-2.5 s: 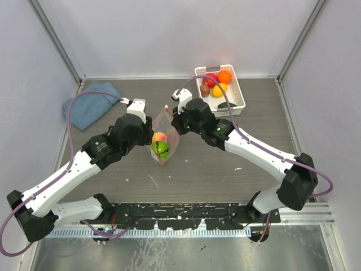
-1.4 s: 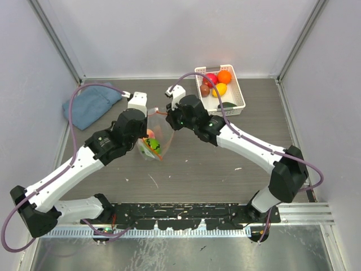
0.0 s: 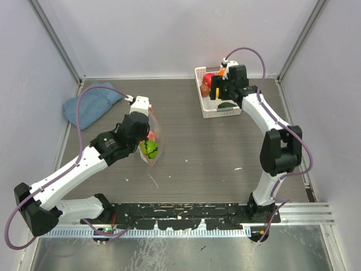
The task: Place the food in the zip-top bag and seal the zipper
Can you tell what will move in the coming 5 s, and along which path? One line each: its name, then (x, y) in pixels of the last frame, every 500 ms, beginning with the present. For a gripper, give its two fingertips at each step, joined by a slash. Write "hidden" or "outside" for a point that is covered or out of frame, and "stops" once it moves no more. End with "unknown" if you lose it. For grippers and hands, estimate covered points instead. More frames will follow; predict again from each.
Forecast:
clear zip-top bag: (151, 139) (151, 139) (151, 139) (151, 139) (152, 139) (154, 143) (156, 144) (159, 143) (162, 143) (165, 145) (165, 146)
green toy watermelon: (149, 149) (149, 149) (149, 149) (149, 149) (150, 149) (152, 153) (155, 155) (158, 155) (162, 156) stops
peach: (148, 138) (148, 138) (148, 138) (148, 138) (148, 138) (154, 142) (157, 144) (159, 144) (161, 144) (160, 145) (155, 148)
yellow lemon: (219, 90) (219, 90) (219, 90) (221, 93) (224, 89) (223, 99) (208, 112) (187, 126) (167, 140) (168, 137) (169, 137)
robot's left gripper: (142, 126)/(142, 126) (142, 126)/(142, 126) (141, 125)/(142, 126) (142, 126)/(142, 126) (143, 126)/(144, 127) (146, 128)/(147, 128) (151, 129)/(152, 129) (156, 128)/(156, 128) (159, 129)/(159, 129) (159, 132)/(160, 132) (162, 134)/(162, 134)
robot's right gripper: (211, 95)/(226, 94) (216, 89)/(230, 95) (212, 86)/(224, 93) (215, 89)/(224, 95) (219, 84)/(230, 88) (217, 99)/(228, 102) (198, 118)/(209, 117) (173, 139)/(181, 134) (159, 145)/(168, 140) (163, 140)/(173, 136) (163, 141)/(174, 137)

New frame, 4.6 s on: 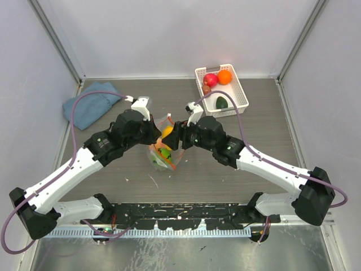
green toy watermelon: (162, 157) (163, 158) (163, 158) (164, 159) (171, 159) (177, 159) (175, 159) (172, 159) (175, 158) (177, 157) (172, 156)
peach: (160, 145) (154, 149) (150, 151) (150, 152) (159, 151) (166, 150) (166, 150) (165, 151) (168, 150) (171, 150) (164, 149)
yellow lemon: (169, 136) (168, 135) (166, 133) (167, 137) (170, 138) (172, 140) (171, 141) (170, 142) (167, 139) (164, 136) (156, 136)
robot's left gripper: (160, 133)/(161, 133) (162, 135)/(163, 135) (162, 136)/(163, 136) (159, 135)/(160, 135) (156, 134)/(156, 134) (156, 135)/(157, 135) (156, 136)/(156, 135) (156, 136)/(157, 135) (155, 137)/(155, 136) (155, 139)/(156, 138) (150, 136)/(151, 136)
robot's right gripper: (163, 140)/(174, 136) (161, 140)/(173, 137) (156, 136)/(167, 135) (151, 137)/(165, 136) (156, 137)/(171, 133) (156, 134)/(172, 127) (156, 133)/(171, 126) (175, 136)/(186, 130) (181, 138)/(182, 138) (179, 130)/(180, 130) (184, 128)/(184, 128)

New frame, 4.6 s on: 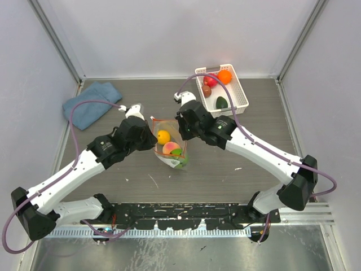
clear zip-top bag: (170, 144) (166, 142) (161, 140) (160, 137) (157, 135) (157, 134) (158, 137) (156, 139) (153, 141) stops
green toy watermelon: (178, 157) (171, 156) (165, 156) (164, 154) (159, 151) (156, 151) (157, 154) (156, 156) (153, 157) stops
peach: (171, 150) (163, 149) (156, 148) (155, 145) (150, 141) (149, 140) (153, 143) (153, 145) (151, 146) stops
yellow lemon: (163, 137) (155, 136) (147, 135) (147, 132) (143, 127) (144, 126) (148, 128) (149, 130) stops
robot's left gripper: (155, 139)/(156, 139) (148, 135)/(149, 134) (144, 131)/(145, 131) (139, 125)/(140, 125) (138, 121)/(139, 121) (142, 121)/(143, 121) (143, 122)/(144, 122) (143, 125)/(144, 125) stops
robot's right gripper: (181, 131)/(181, 131) (183, 127)/(184, 127) (176, 128)/(176, 128) (172, 123)/(172, 123) (174, 121)/(175, 121) (173, 126)/(176, 125) (171, 122)/(181, 118) (197, 100)/(213, 97) (214, 100)/(232, 100) (213, 104)/(230, 105) (213, 108)/(224, 108)

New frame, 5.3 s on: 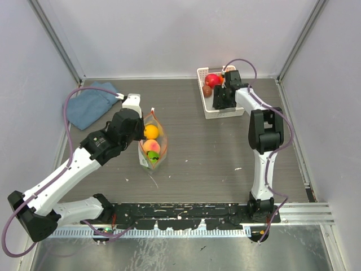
dark green avocado: (220, 103) (217, 99) (200, 105) (179, 115) (160, 127) (155, 132) (155, 135) (160, 142) (160, 145) (159, 148) (159, 148)
robot's right gripper: (214, 107)/(225, 107) (213, 97)/(225, 98) (195, 110)/(208, 109) (170, 126)/(182, 121) (154, 136)/(164, 129) (149, 140)/(161, 136) (150, 143)/(162, 139) (156, 140)/(170, 137) (158, 141)/(174, 136) (161, 131)/(179, 123) (193, 107)/(213, 104)

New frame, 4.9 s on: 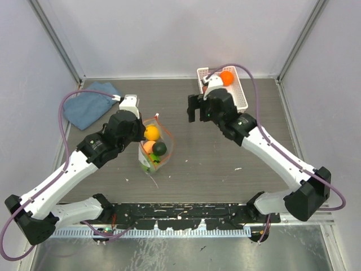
red apple: hidden (212, 81) (212, 81) hidden hidden (226, 106) stops
white plastic basket: (222, 93) (222, 93) (221, 93) (225, 101) (228, 109) stops
orange: (226, 78) (226, 78) (227, 77) (229, 85) (232, 93) (232, 92) hidden hidden hidden (232, 92) (232, 93)
small brown fruit: (207, 91) hidden hidden hidden (227, 123) stops
robot's right gripper: (188, 111)/(208, 106) (200, 104)/(218, 103) (200, 104)/(216, 104) (207, 122)/(224, 123) (211, 117)/(228, 118) (220, 105)/(237, 108) (217, 101)/(234, 104) (217, 104)/(234, 107) (218, 105)/(234, 107) (220, 105)/(235, 107) (221, 105)/(237, 108)

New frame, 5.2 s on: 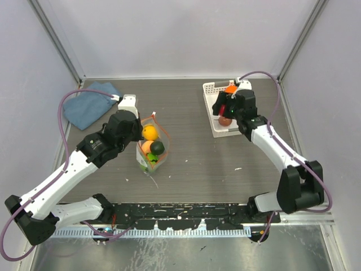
peach: (149, 148) (147, 149) (148, 150) (147, 151) (147, 151) (141, 153) stops
yellow lemon: (149, 133) (148, 133) (148, 134) (149, 134) (147, 135) (142, 136) stops
red apple: (224, 109) (197, 119) (170, 132) (153, 140) (152, 137) (152, 138) (150, 142) (147, 145) stops
robot's left gripper: (141, 127)/(141, 127) (141, 130)/(141, 130) (141, 131)/(141, 132) (143, 132)/(144, 132) (143, 133)/(144, 133) (145, 134)/(146, 134) (144, 133)/(145, 133) (143, 133)/(144, 133) stops
robot's right gripper: (213, 107)/(230, 109) (188, 122)/(205, 116) (159, 143)/(171, 129) (145, 151)/(154, 136) (144, 146)/(156, 132) (142, 144)/(155, 133) (140, 144)/(154, 135) (139, 144)/(154, 135) (148, 141)/(163, 128) (152, 154)/(159, 141) (151, 164)/(154, 155)

